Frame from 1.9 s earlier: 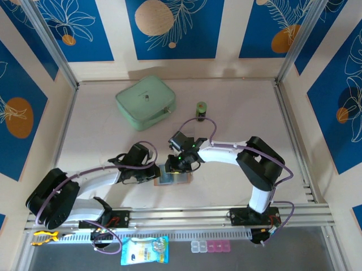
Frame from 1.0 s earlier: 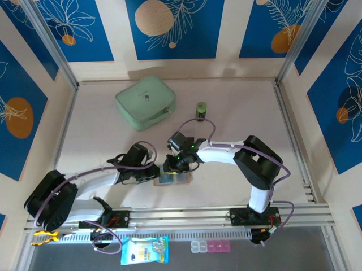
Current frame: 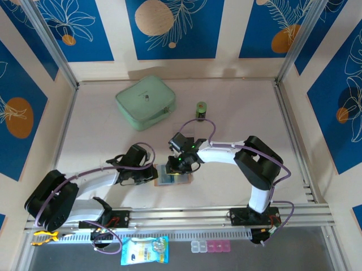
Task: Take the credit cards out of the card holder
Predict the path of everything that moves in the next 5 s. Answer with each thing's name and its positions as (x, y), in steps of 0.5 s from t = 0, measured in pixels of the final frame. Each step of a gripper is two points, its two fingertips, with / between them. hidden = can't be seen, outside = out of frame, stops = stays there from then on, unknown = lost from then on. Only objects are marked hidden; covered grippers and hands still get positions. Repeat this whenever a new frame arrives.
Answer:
blue credit card: (168, 174) (169, 174) (169, 174) (170, 174) (170, 174) (171, 173) (172, 173) (175, 172) (178, 171) (181, 167) (186, 158)
robot's left gripper: (155, 177)/(157, 176) (155, 177)/(156, 176) (159, 173)/(159, 172) (162, 174)/(163, 173) (163, 174)/(163, 174) (163, 174)/(163, 174) (163, 174)/(163, 174) (163, 174)/(163, 174) (163, 174)/(164, 174) (162, 173)/(164, 172) (159, 171)/(161, 170)
robot's right gripper: (169, 172)/(173, 173) (171, 172)/(174, 172) (171, 169)/(175, 169) (175, 172)/(179, 172) (175, 172)/(179, 172) (173, 171)/(176, 172) (174, 171)/(176, 171) (178, 169)/(180, 169) (181, 168)/(182, 169) (182, 166)/(183, 166) (184, 160)/(184, 160)

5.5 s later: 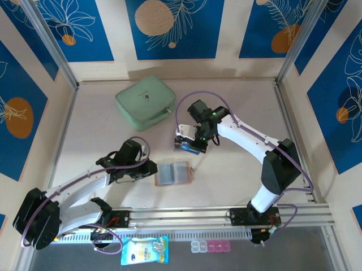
blue credit card: (190, 148) (188, 138) (186, 128) (185, 130) (184, 132) (184, 133) (184, 133) (183, 133) hidden hidden (183, 133)
robot's left gripper: (154, 171)/(157, 170) (151, 172)/(154, 171) (148, 172)/(152, 171) (147, 173)/(150, 172) (147, 174)/(150, 172) (147, 174)/(150, 172) (147, 174)/(150, 172) (147, 173)/(151, 172) (151, 175)/(154, 173) (155, 177)/(157, 176) (155, 178)/(156, 178)
robot's right gripper: (193, 147)/(193, 147) (190, 132)/(190, 132) (188, 127)/(188, 126) (187, 131)/(187, 131) (187, 131)/(187, 129) (185, 125)/(185, 123) (185, 129)/(185, 127) (185, 122)/(186, 120) (180, 130)/(182, 129) (175, 152)/(175, 152) (167, 167)/(170, 167)

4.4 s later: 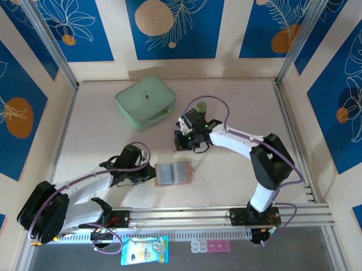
robot's left gripper: (155, 176)/(156, 175) (156, 178)/(157, 178) (154, 179)/(155, 178) (153, 179)/(154, 179) (153, 179)/(154, 179) (152, 179)/(154, 178) (155, 172)/(158, 171) (159, 174)/(163, 172) (160, 174)/(164, 172) (164, 170)/(168, 169) (170, 166)/(176, 164)
robot's right gripper: (177, 148)/(177, 147) (168, 164)/(171, 164) (166, 172)/(171, 172) (165, 173)/(169, 174) (168, 174)/(172, 174) (169, 174)/(173, 174) (170, 174)/(173, 175) (170, 174)/(173, 175) (170, 174)/(172, 175) (172, 172)/(175, 172) (180, 163)/(183, 164)

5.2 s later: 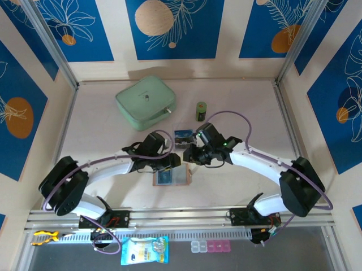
robot's left gripper: (173, 167)/(180, 164) (178, 168)/(185, 165) (176, 167)/(183, 164) (164, 168)/(169, 166) (157, 172)/(159, 171) stops
robot's right gripper: (185, 159)/(188, 160) (191, 160)/(194, 161) (188, 164)/(192, 165) (177, 165)/(181, 166) (171, 171)/(174, 172) (171, 173)/(175, 173) (169, 172)/(172, 172) (168, 172)/(171, 173) (166, 173)/(170, 173) (168, 172)/(172, 173) (169, 168)/(172, 169)

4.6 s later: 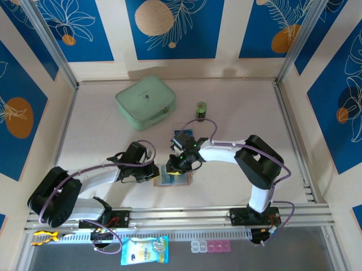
blue credit card: (167, 174) (167, 174) (167, 174) (167, 174) (167, 174) (167, 174) (167, 174) (167, 174) (169, 174) (175, 173) (183, 169)
robot's right gripper: (169, 172)/(172, 172) (170, 169)/(173, 169) (171, 170)/(174, 170) (172, 172)/(176, 173) (171, 174)/(174, 174) (175, 174)/(177, 174) (174, 173)/(177, 173) (172, 172)/(174, 173) (172, 172)/(172, 172) (179, 170)/(179, 170) (186, 166)/(186, 166)

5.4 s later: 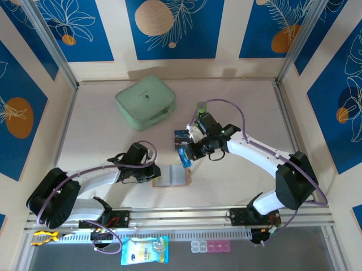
blue credit card: (184, 158) (188, 142) (188, 132) (185, 131) (183, 133) hidden hidden hidden (183, 133) stops
robot's left gripper: (159, 176)/(160, 175) (158, 176)/(160, 175) (157, 176)/(159, 175) (157, 176)/(160, 175) (157, 176)/(160, 175) (158, 175)/(160, 174) (153, 175)/(155, 174) (153, 178)/(154, 177) stops
robot's right gripper: (188, 155)/(188, 155) (191, 141)/(191, 141) (190, 128)/(190, 128) (189, 130)/(189, 130) (188, 130)/(188, 127) (180, 141)/(182, 139) (175, 158)/(175, 158) (171, 168)/(171, 168) (165, 172)/(168, 172) (164, 174)/(168, 174) (166, 174)/(171, 174)

